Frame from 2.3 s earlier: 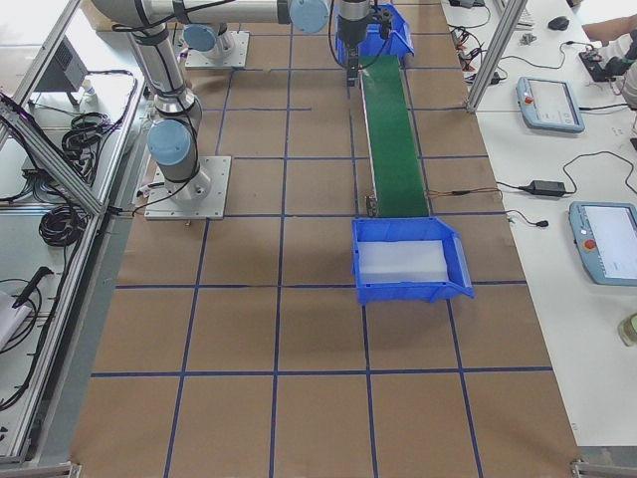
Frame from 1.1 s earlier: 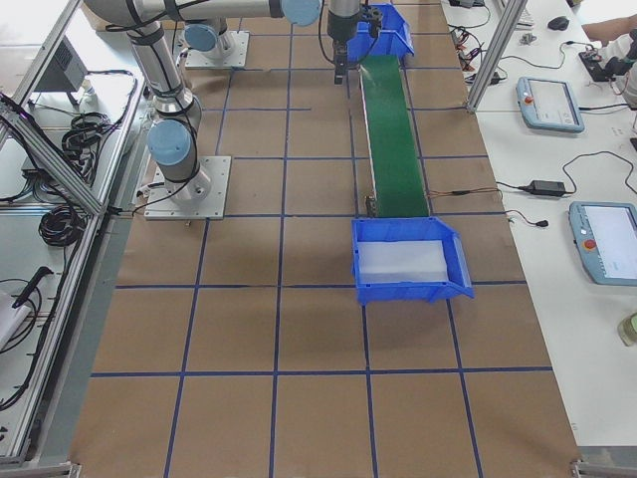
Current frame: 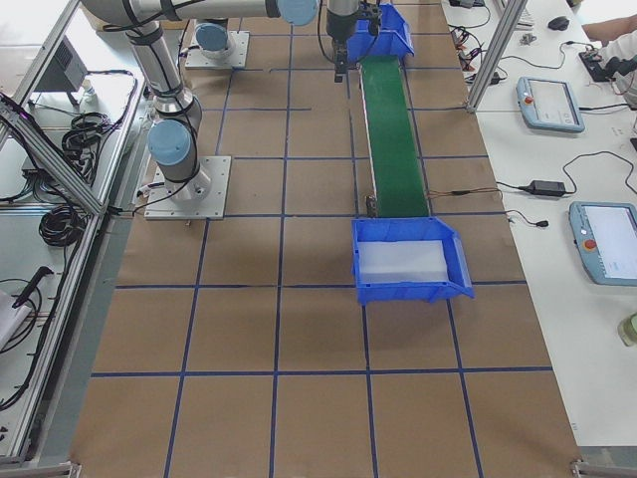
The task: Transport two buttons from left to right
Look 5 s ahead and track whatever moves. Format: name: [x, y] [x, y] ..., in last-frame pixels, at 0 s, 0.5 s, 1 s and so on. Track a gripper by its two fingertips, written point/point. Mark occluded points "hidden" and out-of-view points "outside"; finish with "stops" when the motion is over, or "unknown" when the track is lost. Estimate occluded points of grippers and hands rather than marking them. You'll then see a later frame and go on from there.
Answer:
robot's left gripper: [376, 12]/[355, 14] [378, 29]/[358, 28] [372, 34]/[352, 32] [367, 40]/[349, 37] [367, 37]/[358, 37] [372, 24]/[363, 24] [376, 13]/[366, 14] [379, 43]/[369, 44] [381, 59]/[371, 60] [384, 61]/[374, 62] [390, 54]/[371, 58]

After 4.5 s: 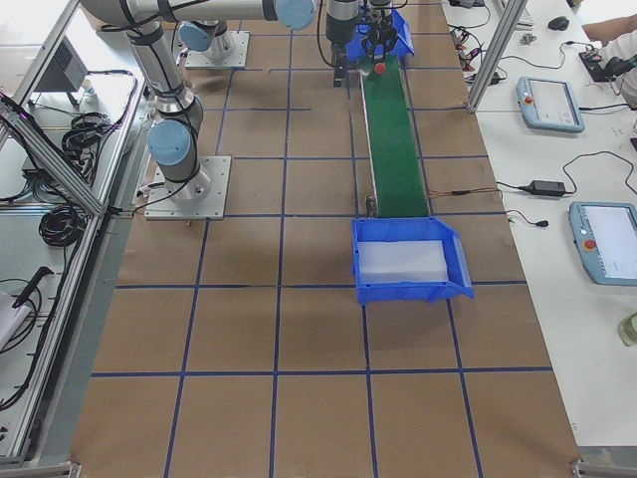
red push button: [379, 65] [379, 68] [379, 72] [379, 75] [379, 78] [380, 80] [380, 83] [381, 85] [381, 88] stops
robot's left gripper: [384, 61]/[374, 63] [390, 53]/[370, 57] [394, 14]/[373, 21] [390, 11]/[370, 16] [390, 28]/[370, 30] [392, 33]/[372, 35] [392, 34]/[373, 36] [391, 38]/[373, 39] [386, 38]/[378, 38] [376, 12]/[368, 13] [378, 33]/[370, 33]

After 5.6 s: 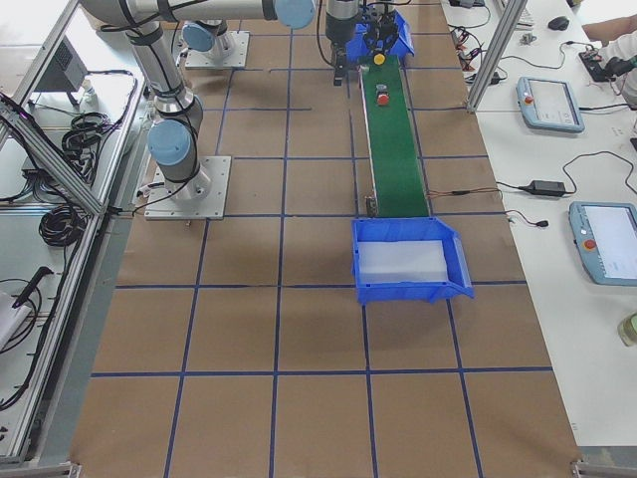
red push button: [382, 96] [383, 98] [383, 101] [383, 103] [384, 106] [384, 109] [385, 111] [385, 114] [386, 117] [386, 120] [387, 123]
yellow push button: [379, 55] [379, 59] [379, 63] [380, 65] [380, 68] [381, 70] [381, 72] [381, 75] [382, 78] stops
robot's left gripper: [382, 58]/[375, 59] [383, 62]/[375, 63] [380, 39]/[358, 40] [354, 2]/[333, 7] outside stops

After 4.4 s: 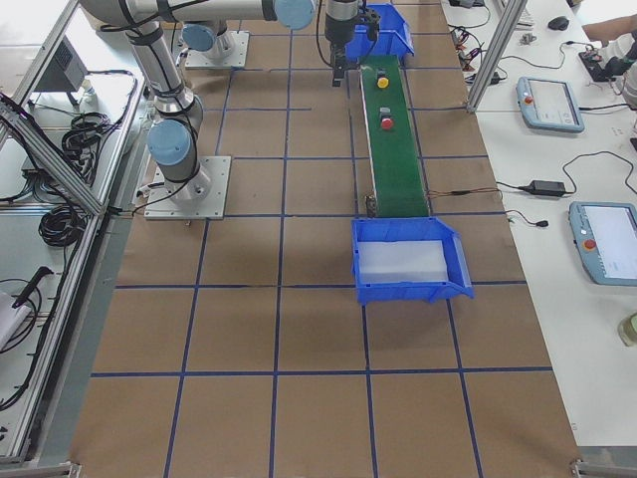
red push button: [386, 119] [387, 122] [387, 125] [387, 127] [388, 130] [388, 133] [388, 135] [389, 138] [389, 141] stops
robot's right gripper: [334, 66]/[336, 86] [334, 66]/[336, 86] [332, 66]/[334, 87] [332, 67]/[335, 87] [341, 73]/[353, 92] [350, 91]/[374, 103] [359, 109]/[387, 112] [369, 124]/[396, 123] [371, 132]/[397, 131] [372, 138]/[398, 137] [371, 139]/[396, 139]

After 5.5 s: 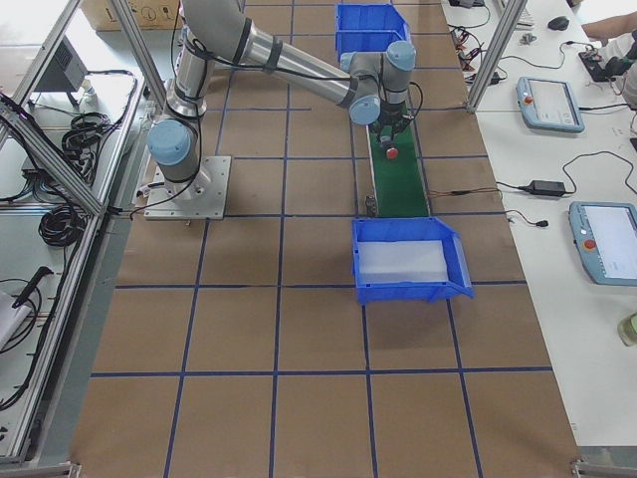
red push button: [390, 148] [408, 142] [415, 183] [420, 231] [420, 261] [411, 257] [408, 262] stops
yellow push button: hidden hidden hidden hidden [388, 115] [388, 118] [389, 121] [389, 123] [390, 125] stops
robot's right gripper: [380, 140]/[391, 140] [397, 133]/[409, 133] [425, 160]/[439, 161] [426, 224]/[442, 227] [415, 252]/[429, 257] [405, 245]/[419, 249] [403, 251]/[417, 254] [401, 247]/[427, 253] [399, 176]/[432, 181] [377, 124]/[406, 127] [371, 121]/[398, 124]

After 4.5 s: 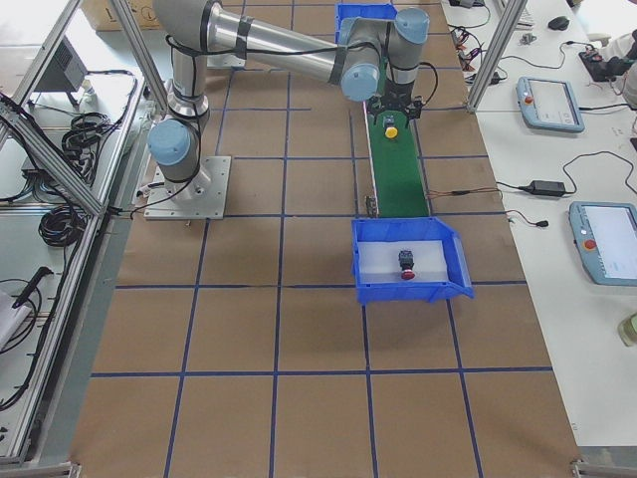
yellow push button: [390, 127] [391, 130] [391, 133] [392, 135] [392, 138] [392, 141] [400, 156] [413, 177] [426, 198] [432, 223] [433, 251]
robot's right gripper: [377, 123]/[406, 127] [371, 122]/[398, 124] [372, 127]/[398, 126] [375, 132]/[400, 128] [376, 135]/[401, 132] [383, 138]/[396, 136] [393, 135]/[403, 135] [412, 147]/[422, 147] [425, 183]/[437, 185] [432, 227]/[444, 228] [431, 249]/[443, 250]

